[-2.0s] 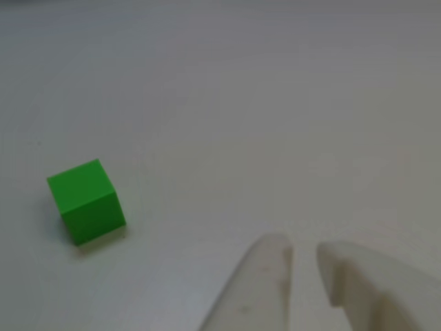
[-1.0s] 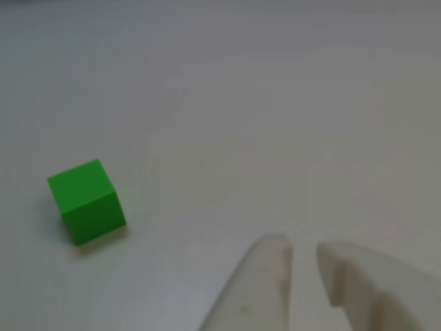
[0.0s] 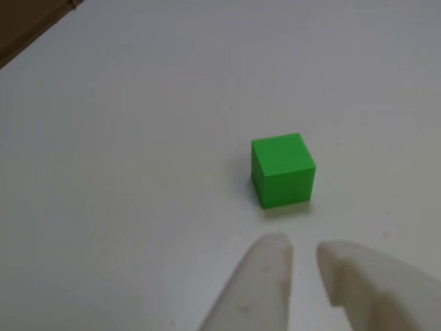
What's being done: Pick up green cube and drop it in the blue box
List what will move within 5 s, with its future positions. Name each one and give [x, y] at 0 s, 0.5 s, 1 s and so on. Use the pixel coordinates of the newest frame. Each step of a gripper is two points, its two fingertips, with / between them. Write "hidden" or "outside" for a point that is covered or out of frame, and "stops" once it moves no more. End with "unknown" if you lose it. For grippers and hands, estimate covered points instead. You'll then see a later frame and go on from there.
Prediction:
green cube: [283, 171] [306, 153] [307, 159] [302, 210] [305, 213] [313, 208] [321, 203] [342, 157] [356, 193] [378, 247] [413, 265]
white robot gripper: [279, 237]/[325, 245] [279, 237]/[422, 251] [279, 237]/[440, 262] stops

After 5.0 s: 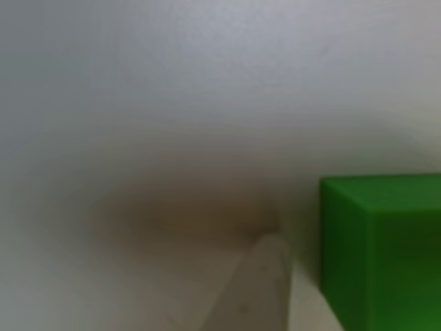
green cube: [413, 265] [413, 265] [400, 263] [391, 261] [386, 263] [379, 265] stops
white robot gripper: [278, 237]/[440, 262] [278, 237]/[440, 253] [278, 237]/[438, 244] [278, 237]/[426, 243] [277, 237]/[419, 243] [276, 237]/[411, 241] stops

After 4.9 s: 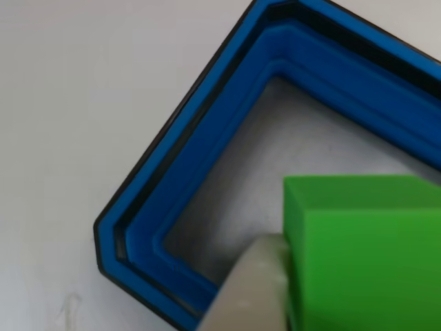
green cube: [379, 265] [379, 264] [380, 264] [381, 265] [382, 265] [281, 218] [217, 151] [215, 57] [222, 8] [249, 4] [283, 9]
white robot gripper: [276, 237]/[411, 241] [276, 237]/[411, 241] [276, 237]/[412, 241] [277, 237]/[413, 241] [278, 237]/[414, 241] [279, 237]/[431, 250] [279, 238]/[440, 255] [279, 237]/[402, 246] [279, 237]/[354, 242] [279, 237]/[339, 243] [279, 237]/[338, 243]

